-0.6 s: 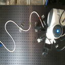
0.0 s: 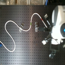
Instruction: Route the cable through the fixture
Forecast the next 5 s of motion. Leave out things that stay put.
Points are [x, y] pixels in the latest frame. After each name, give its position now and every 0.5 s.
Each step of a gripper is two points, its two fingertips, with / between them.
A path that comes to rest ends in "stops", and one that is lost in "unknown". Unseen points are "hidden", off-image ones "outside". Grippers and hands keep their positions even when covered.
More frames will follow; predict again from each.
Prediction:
white cable with red and green marks: [21, 30] [21, 30] [21, 30] [21, 30] [21, 31] [21, 31] [21, 31] [21, 30] [21, 30] [20, 30] [20, 30]
robot's right gripper: [51, 31]/[51, 31] [51, 30]/[51, 29] [49, 31]/[49, 30] [48, 32]/[48, 31] [49, 33]/[48, 33] [49, 33]/[48, 33] [49, 33]/[48, 33] [48, 33]/[47, 32] [47, 32]/[47, 32] [46, 32]/[46, 31] [45, 31]/[45, 31]

